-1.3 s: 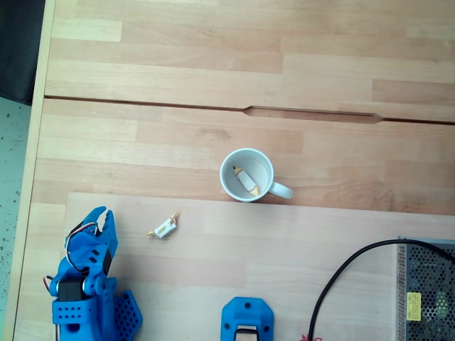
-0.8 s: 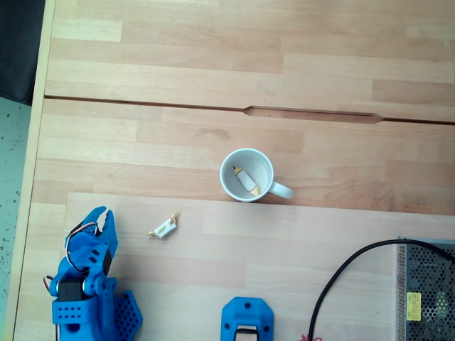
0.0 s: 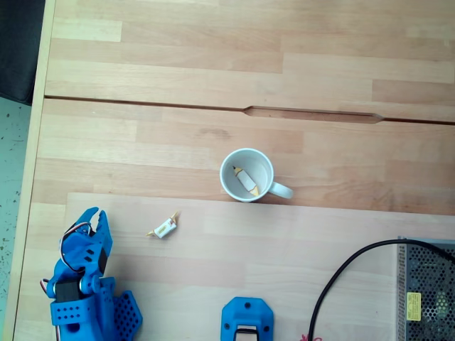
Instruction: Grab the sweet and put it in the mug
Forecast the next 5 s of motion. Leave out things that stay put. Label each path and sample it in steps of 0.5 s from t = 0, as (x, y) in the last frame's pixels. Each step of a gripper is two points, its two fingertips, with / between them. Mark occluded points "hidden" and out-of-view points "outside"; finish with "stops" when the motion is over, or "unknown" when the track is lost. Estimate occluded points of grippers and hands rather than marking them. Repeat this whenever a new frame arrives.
white and gold wrapped sweet: (165, 227) (165, 227) (165, 227) (165, 227) (165, 227) (165, 227) (165, 227) (165, 227) (165, 227) (166, 228) (181, 215)
gripper: (102, 209)/(100, 208) (102, 209)/(100, 208) (94, 214)/(92, 213) (113, 240)/(111, 238) (161, 234)/(159, 232) (171, 228)/(169, 227) (167, 226)/(155, 214) (175, 238)/(163, 225) (177, 239)/(165, 226) (176, 240)/(165, 228) (176, 240)/(172, 236)

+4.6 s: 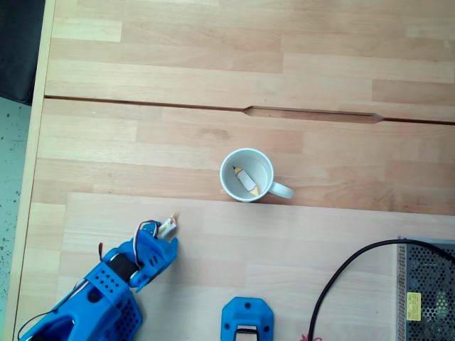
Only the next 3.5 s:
white and gold wrapped sweet: (166, 228) (185, 212) (204, 196) (220, 188) (235, 185) (244, 182) (253, 179) (258, 177)
gripper: (176, 240)/(167, 230) (178, 234)/(175, 230) (185, 186)/(181, 181) (234, 192)/(231, 186) (238, 189)/(235, 182) (237, 188)/(233, 177) (152, 188)/(150, 186) (123, 203)/(121, 203)

